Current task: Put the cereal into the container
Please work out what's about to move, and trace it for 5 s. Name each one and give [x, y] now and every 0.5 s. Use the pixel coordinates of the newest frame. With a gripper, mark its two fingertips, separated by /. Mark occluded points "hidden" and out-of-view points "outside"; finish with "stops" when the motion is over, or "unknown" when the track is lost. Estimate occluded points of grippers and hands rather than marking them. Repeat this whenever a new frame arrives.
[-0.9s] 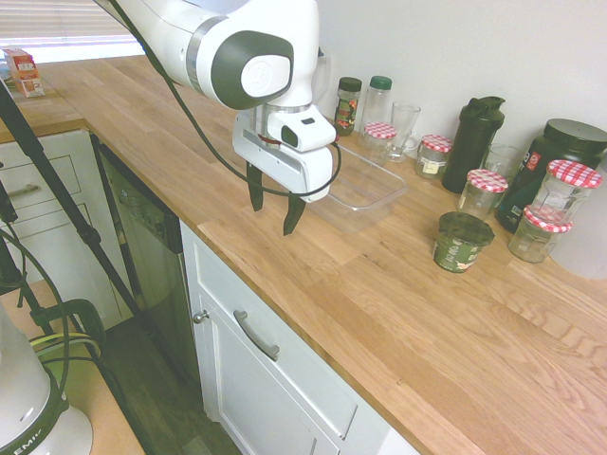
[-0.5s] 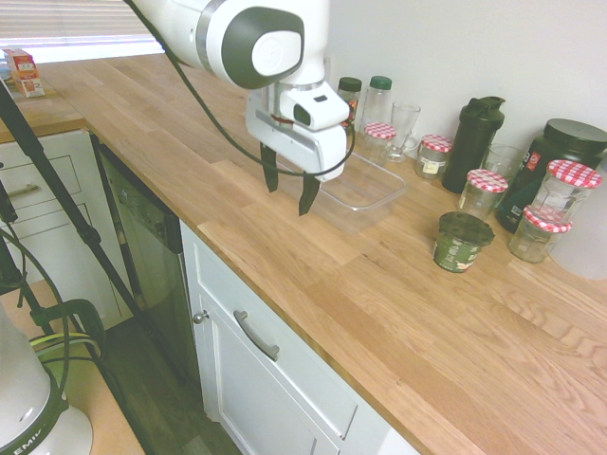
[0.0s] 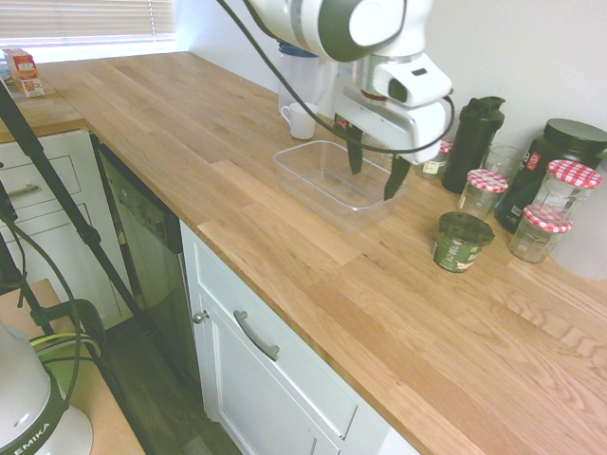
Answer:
green cereal cup: [462, 242] [462, 242] [461, 240] [460, 239] [459, 238] [463, 219] [468, 199] [428, 178] [358, 155] [323, 151] [327, 168]
gripper: [380, 191]/[350, 168] [440, 244]/[409, 216] [449, 261]/[420, 232] [454, 260]/[427, 232] [463, 258]/[437, 230] [469, 259]/[443, 232] [473, 247]/[450, 223] [440, 148]/[414, 130] [346, 147]/[324, 134] [325, 166]/[305, 154] [336, 179]/[316, 167]

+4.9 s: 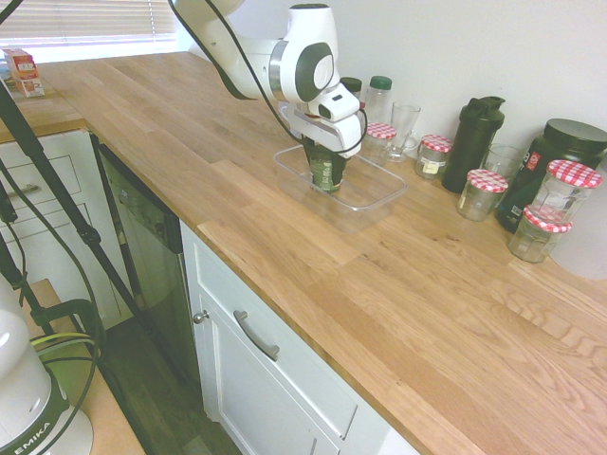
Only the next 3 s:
gripper: [335, 179]/[316, 166] [336, 180]/[317, 168] [339, 183]/[316, 169] [338, 183]/[315, 169] [331, 182]/[307, 168] [326, 152]/[300, 137] [366, 154]/[332, 139]

